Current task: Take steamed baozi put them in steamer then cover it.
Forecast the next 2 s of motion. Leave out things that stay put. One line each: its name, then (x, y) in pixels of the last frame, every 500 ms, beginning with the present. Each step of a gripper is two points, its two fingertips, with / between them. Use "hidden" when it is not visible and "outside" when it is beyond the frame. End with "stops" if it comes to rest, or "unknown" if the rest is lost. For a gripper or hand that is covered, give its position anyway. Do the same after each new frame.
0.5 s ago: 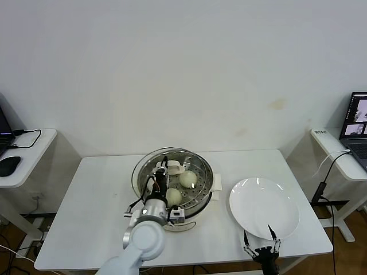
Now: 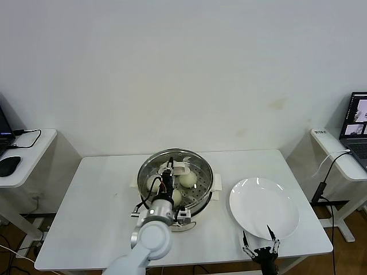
robot's left gripper: (174, 147)/(174, 148) (176, 148)/(176, 149) (176, 147)/(176, 150) (170, 142)/(173, 156) (137, 150)/(157, 166)

